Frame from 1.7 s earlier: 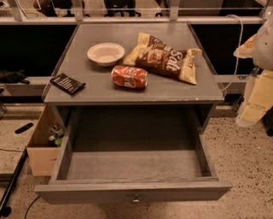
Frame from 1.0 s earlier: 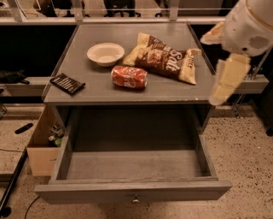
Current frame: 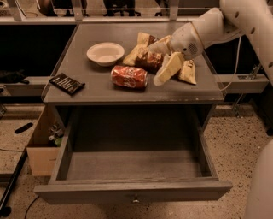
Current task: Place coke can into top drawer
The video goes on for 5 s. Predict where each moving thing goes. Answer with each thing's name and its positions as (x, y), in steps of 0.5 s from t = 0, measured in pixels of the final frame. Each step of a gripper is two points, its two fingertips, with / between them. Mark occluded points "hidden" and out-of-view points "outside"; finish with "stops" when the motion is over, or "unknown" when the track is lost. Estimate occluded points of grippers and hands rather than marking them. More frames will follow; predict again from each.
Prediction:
robot gripper with yellow fingers: (157, 83)/(149, 48) (144, 84)/(139, 50) (134, 84)/(132, 49) (128, 85)/(129, 47) (131, 86)/(131, 48) (134, 88)/(133, 48) (135, 89)/(135, 49) (135, 89)/(135, 51) (135, 89)/(136, 55) (135, 88)/(137, 60) (135, 88)/(138, 64)

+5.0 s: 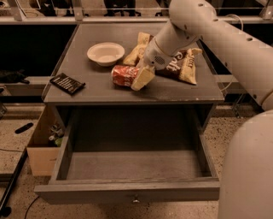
red coke can: (130, 77) (130, 77) (129, 78) (132, 75) (144, 71) (157, 68) (161, 69) (161, 86) (161, 116) (159, 122) (154, 137)
robot gripper with yellow fingers: (135, 88)/(138, 64) (135, 87)/(138, 65) (135, 88)/(138, 67) (137, 85)/(141, 64) (150, 83)/(154, 58) (164, 82)/(168, 53) (168, 85)/(172, 55) (164, 103)/(173, 74) (163, 134)/(174, 108) (161, 139)/(172, 114) (156, 154)/(166, 130)

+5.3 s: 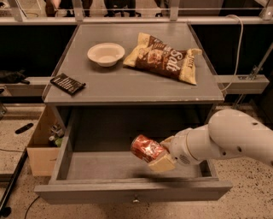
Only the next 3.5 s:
red coke can: (150, 151) (148, 150) (143, 148) (143, 148) (144, 148) (144, 147) (145, 146) (145, 149)
robot gripper with yellow fingers: (151, 166)/(161, 144) (150, 166)/(159, 143) (145, 164)/(154, 142) (145, 161)/(153, 141) (145, 160)/(154, 141) (146, 160)/(154, 140) (146, 158)/(155, 138) (145, 171)/(160, 130)

